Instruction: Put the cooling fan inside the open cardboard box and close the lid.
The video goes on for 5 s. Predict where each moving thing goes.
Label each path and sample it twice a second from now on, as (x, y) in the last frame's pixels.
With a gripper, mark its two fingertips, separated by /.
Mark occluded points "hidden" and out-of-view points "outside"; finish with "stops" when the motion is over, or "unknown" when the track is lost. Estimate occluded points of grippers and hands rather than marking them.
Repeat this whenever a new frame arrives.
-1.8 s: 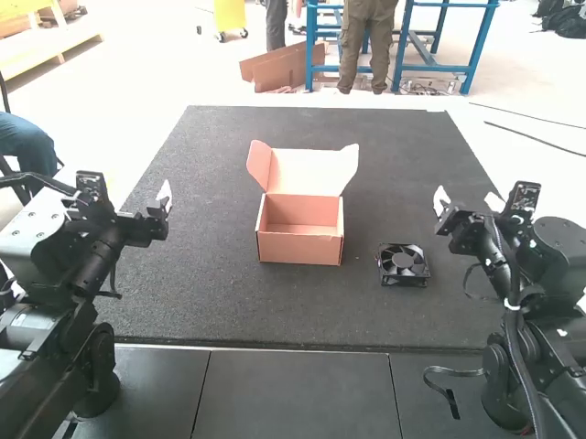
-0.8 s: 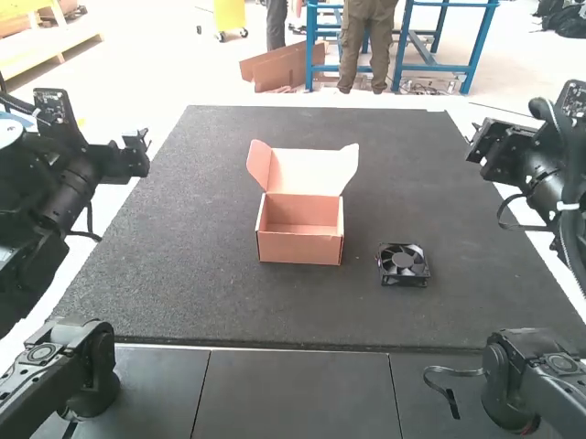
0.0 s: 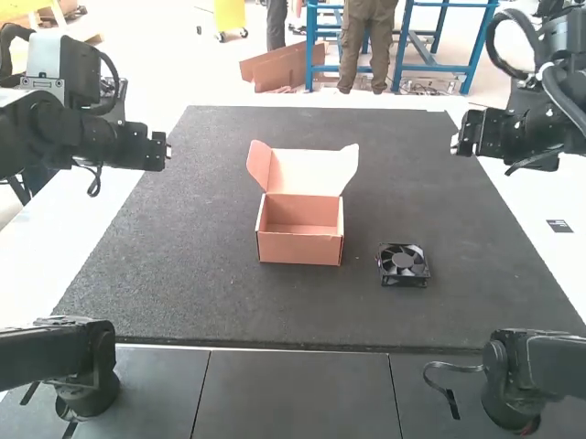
black cooling fan: (404, 265) (404, 265) (404, 265) (404, 265) (404, 265) (405, 264) (406, 263) (400, 262) (401, 221) (387, 180) (346, 170)
robot's left gripper: (112, 153)/(165, 154) (111, 149)/(164, 151) (111, 149)/(164, 151) (112, 148)/(165, 150) (112, 148)/(165, 149) (112, 148)/(165, 148) (111, 148)/(164, 148) (109, 143)/(162, 144) (112, 154)/(164, 154) (117, 171)/(168, 173) (117, 169)/(169, 172)
robot's right gripper: (457, 148)/(509, 154) (439, 210)/(485, 212) (424, 233)/(465, 235) (423, 245)/(463, 246) (421, 254)/(460, 254) (423, 265)/(457, 265) (426, 265)/(429, 265) (420, 266)/(420, 266) (421, 213)/(421, 213) (416, 187)/(416, 187) (369, 172)/(369, 172)

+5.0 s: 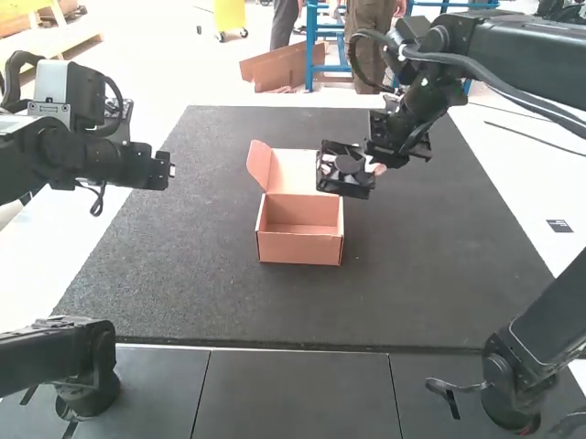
black cooling fan: (346, 170) (296, 187) (295, 204) (295, 218) (294, 226) stops
robot's left gripper: (117, 169)/(169, 172) (118, 167)/(169, 170) (118, 165)/(169, 168) (118, 165)/(169, 168) (119, 163)/(170, 166) (137, 158)/(184, 161) (179, 147)/(220, 151) (189, 152)/(228, 155) (204, 149)/(242, 151) (216, 153)/(252, 154) (223, 154)/(260, 155)
robot's right gripper: (369, 172)/(369, 172) (319, 186)/(319, 186) (316, 212)/(316, 212) (317, 215)/(317, 215) (294, 203)/(325, 206) (318, 138)/(355, 141) (341, 149)/(377, 147) (331, 139)/(366, 138) (329, 139)/(363, 140) (337, 144)/(366, 146) (345, 144)/(357, 146)

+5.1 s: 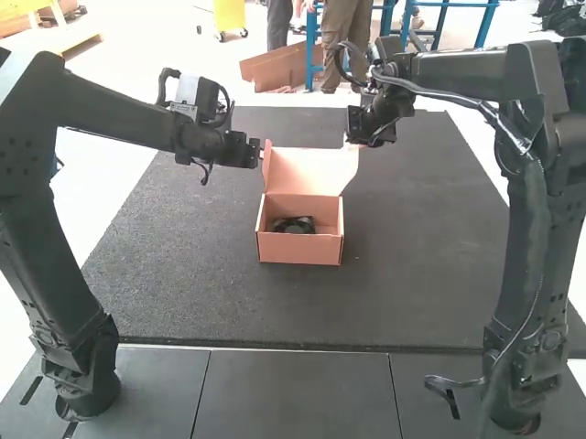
cardboard box with hinged lid: (304, 204) (303, 203) (302, 202) (301, 201) (300, 201) (300, 202) (298, 205) (297, 209) (297, 212) stops
robot's left gripper: (223, 154)/(260, 155) (223, 154)/(260, 155) (223, 144)/(260, 144) (219, 144)/(257, 145) (222, 144)/(261, 146) (231, 161)/(268, 163) (228, 165)/(266, 168) (220, 171)/(259, 174) (207, 146)/(250, 149) (236, 129)/(277, 133) (266, 149)/(305, 157)
robot's right gripper: (346, 145)/(354, 145) (348, 146)/(348, 146) (348, 147)/(348, 147) (340, 152)/(340, 152) (338, 160)/(338, 160) (340, 166)/(340, 166) (334, 185)/(334, 185) (336, 210)/(338, 211) (323, 183)/(359, 188) (371, 153)/(412, 152) (402, 151)/(446, 153)

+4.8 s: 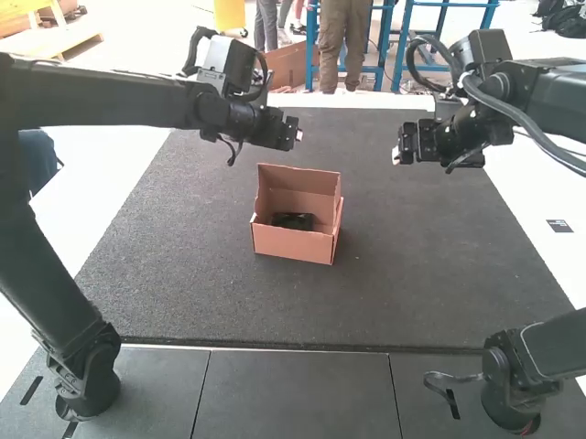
cardboard box with hinged lid: (297, 214) (297, 219) (297, 225) stops
robot's left gripper: (257, 131)/(297, 136) (270, 162)/(309, 172) (263, 183)/(301, 194) (265, 193)/(302, 206) (262, 203)/(298, 219) (261, 179)/(298, 195) (237, 85)/(283, 92) (197, 94)/(245, 100) (170, 139)/(217, 149) (169, 175)/(214, 187) (155, 188)/(202, 197)
robot's right gripper: (398, 160)/(441, 160) (397, 144)/(439, 146) (397, 140)/(440, 142) (396, 142)/(438, 146) (394, 143)/(436, 147) (395, 146)/(436, 150) (397, 119)/(439, 120) (425, 108)/(472, 110) (448, 139)/(498, 141) (440, 185)/(488, 183) (438, 207)/(487, 202)

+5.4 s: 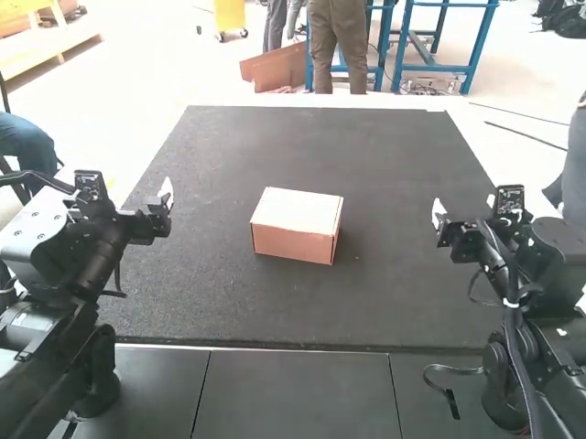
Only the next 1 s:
robot's left gripper: (114, 185)/(166, 186) (97, 201)/(149, 197) (98, 204)/(150, 198)
robot's right gripper: (439, 207)/(488, 202) (441, 207)/(489, 208) (446, 206)/(492, 214)

